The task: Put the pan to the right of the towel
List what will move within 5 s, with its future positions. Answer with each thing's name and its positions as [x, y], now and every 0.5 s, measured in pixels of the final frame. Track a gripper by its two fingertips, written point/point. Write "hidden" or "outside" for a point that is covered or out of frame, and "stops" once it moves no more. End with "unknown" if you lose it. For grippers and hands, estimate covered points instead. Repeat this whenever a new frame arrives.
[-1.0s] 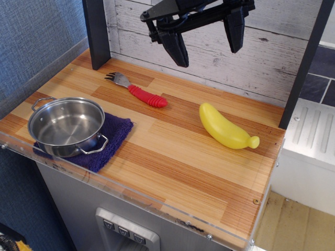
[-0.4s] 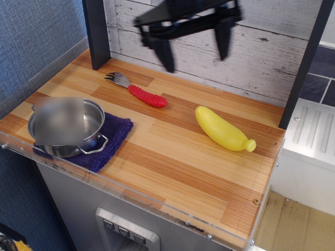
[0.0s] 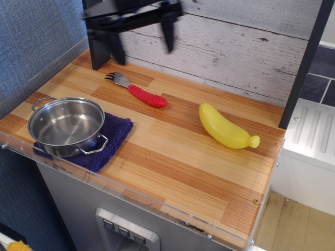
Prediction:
small steel pan: [67, 127] [67, 127] [67, 127] [66, 127] [60, 130] [69, 130] [100, 124] [140, 124] [165, 145] [170, 157] [172, 157]
black robot gripper: [121, 64]/[170, 52] [91, 94]/[136, 86] [82, 124]/[125, 119] [85, 136]/[117, 134] [88, 138]/[104, 138] [100, 130]/[110, 129] [130, 122]/[140, 121] [171, 127]/[181, 127] [195, 152]/[206, 153] [199, 169]/[212, 170] [195, 173]/[217, 173]

